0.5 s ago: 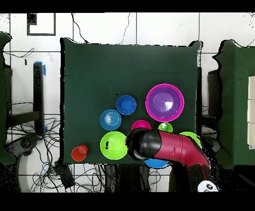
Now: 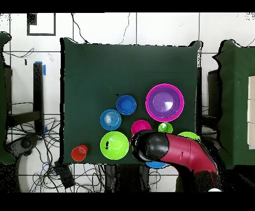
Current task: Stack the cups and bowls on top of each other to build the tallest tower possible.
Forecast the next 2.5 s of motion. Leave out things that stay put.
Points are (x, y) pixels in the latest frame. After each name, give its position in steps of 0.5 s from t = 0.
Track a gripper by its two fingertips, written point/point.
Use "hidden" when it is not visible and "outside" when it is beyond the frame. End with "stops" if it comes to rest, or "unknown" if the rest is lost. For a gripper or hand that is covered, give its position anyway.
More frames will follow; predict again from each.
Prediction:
gripper: (141, 141)/(149, 144) (141, 141)/(150, 144) (140, 140)/(149, 144) (140, 141)/(149, 144) (144, 142)/(154, 145) (140, 138)/(150, 141)

